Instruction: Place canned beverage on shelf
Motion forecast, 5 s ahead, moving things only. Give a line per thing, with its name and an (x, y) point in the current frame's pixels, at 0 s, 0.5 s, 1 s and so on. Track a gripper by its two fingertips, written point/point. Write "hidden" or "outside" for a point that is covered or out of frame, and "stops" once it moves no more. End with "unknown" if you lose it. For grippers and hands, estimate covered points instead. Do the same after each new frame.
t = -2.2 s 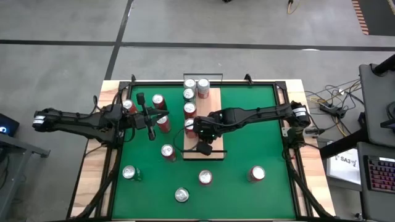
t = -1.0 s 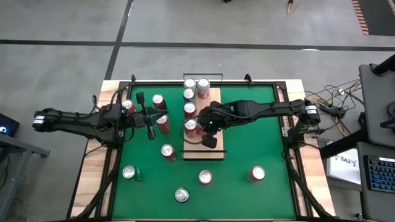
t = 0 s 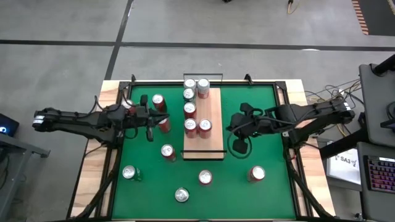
red soda can: (169, 153) (169, 153) (169, 153) (169, 153) (169, 153) (168, 150) (170, 143) (178, 136) (189, 127) (193, 121) (193, 119)
robot's left gripper: (169, 115)/(169, 115) (170, 141)/(170, 141) (166, 148)/(166, 153) (167, 143)/(168, 159) (168, 144)/(169, 159) (165, 144)/(166, 156) (170, 136)/(168, 151) (176, 120)/(178, 136) (187, 117)/(190, 132) (189, 113)/(194, 128) (189, 111)/(193, 126)
robot's right gripper: (226, 130)/(226, 130) (225, 130)/(225, 130) (223, 130)/(223, 130) (223, 130)/(223, 130) (223, 130)/(223, 130) (223, 130)/(223, 130) (212, 130)/(212, 130) (205, 131)/(205, 130) (201, 132)/(202, 120) (200, 129)/(202, 116) (200, 125)/(204, 111)

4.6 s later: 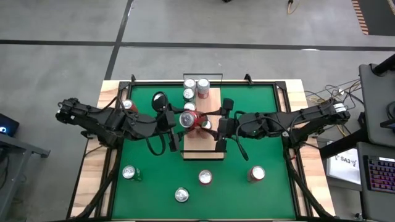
red soda can: (193, 120) (193, 118) (193, 115) (194, 114) (200, 107) (202, 111) (197, 129) (217, 152) stops
red soda can: (191, 128) (191, 128) (191, 128) (191, 128) (191, 128) (190, 128) (189, 127) (173, 130) (160, 142) stops
red soda can: hidden hidden hidden hidden hidden (163, 123) hidden (159, 121) (147, 117) stops
robot's left gripper: (189, 112)/(194, 127) (189, 110)/(194, 125) (189, 107)/(194, 122) (189, 105)/(195, 123) (183, 100)/(189, 119) (185, 100)/(191, 118) (195, 107)/(200, 123) (182, 115)/(183, 116) (182, 125)/(182, 125) (184, 128)/(184, 129) (184, 129)/(184, 129)
robot's right gripper: (201, 126)/(203, 114) (199, 126)/(203, 110) (195, 123)/(198, 110) (195, 123)/(198, 110) (207, 109)/(211, 96) (206, 117)/(208, 104) (203, 121)/(204, 112) (212, 122)/(212, 121) (218, 128)/(218, 128) (216, 131)/(216, 131) (216, 131)/(216, 131)

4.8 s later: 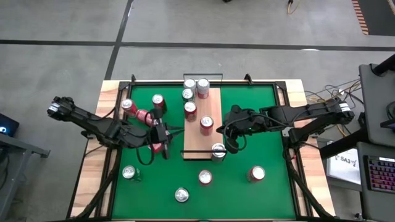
red soda can: (218, 152) (218, 152) (218, 152) (218, 152) (218, 152) (218, 152) (218, 151) (217, 146) (217, 141) (217, 137) (217, 134)
robot's left gripper: (184, 128)/(184, 129) (186, 131)/(186, 132) (189, 135)/(189, 135) (189, 135)/(189, 135) (188, 134)/(188, 134) (188, 134)/(188, 134) (188, 134)/(188, 134) (188, 134)/(188, 134) (187, 136)/(187, 136) stops
robot's right gripper: (216, 131)/(216, 131) (217, 132)/(217, 132) (214, 135)/(214, 135) (214, 131)/(214, 131) (219, 140)/(219, 140) (217, 145)/(217, 145) (216, 150)/(216, 150) (216, 143)/(216, 143) (216, 137)/(216, 137) (216, 130)/(216, 130) (215, 128)/(215, 128)

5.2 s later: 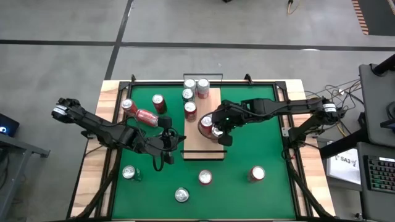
red soda can: (217, 133) (217, 133) (218, 133) (218, 133) (220, 132) (221, 123) (213, 124) (209, 127) (208, 129) (208, 132) (207, 133)
robot's left gripper: (186, 136)/(186, 136) (186, 136)/(186, 136) (186, 136)/(186, 136) (186, 134)/(186, 134) (187, 134)/(187, 134) (195, 141)/(195, 141) (196, 138)/(196, 138) (187, 131)/(187, 132) (181, 121)/(183, 132) (188, 117)/(190, 139) (187, 120)/(188, 141)
robot's right gripper: (214, 127)/(214, 127) (218, 130)/(219, 121) (218, 138)/(220, 123) (217, 141)/(219, 126) (220, 138)/(222, 127) (224, 129)/(225, 116) (216, 131)/(216, 116) (210, 134)/(211, 118) (213, 137)/(214, 120) stops

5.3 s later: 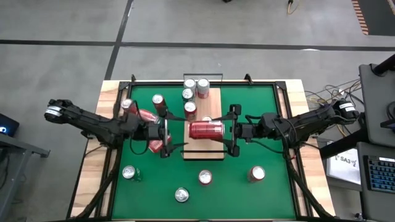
red soda can: (206, 130) (204, 132) (203, 132) (199, 121) (190, 99) (188, 106) (204, 98) (205, 103) (206, 107) stops
robot's left gripper: (187, 121)/(188, 142) (192, 121)/(193, 142) (193, 124)/(193, 139) (192, 117)/(194, 133) (184, 92)/(186, 107) (188, 99)/(187, 113) (203, 90)/(201, 103) (206, 93)/(205, 106) (207, 95)/(207, 107) stops
robot's right gripper: (211, 137)/(212, 121) (208, 139)/(209, 123) (207, 139)/(208, 123) (207, 135)/(209, 116) (218, 121)/(224, 103) (220, 122)/(226, 104) (220, 123)/(225, 106) (220, 125)/(225, 107) stops

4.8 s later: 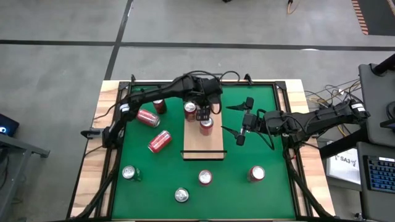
robot's left gripper: (207, 97)/(207, 109) (206, 99)/(206, 110) (206, 101)/(206, 112) (205, 102)/(206, 113) (206, 102)/(206, 113) (206, 102)/(206, 114) (206, 101)/(207, 114) (206, 101)/(207, 114) (206, 101)/(207, 113) (206, 100)/(207, 114) (205, 88)/(207, 104)

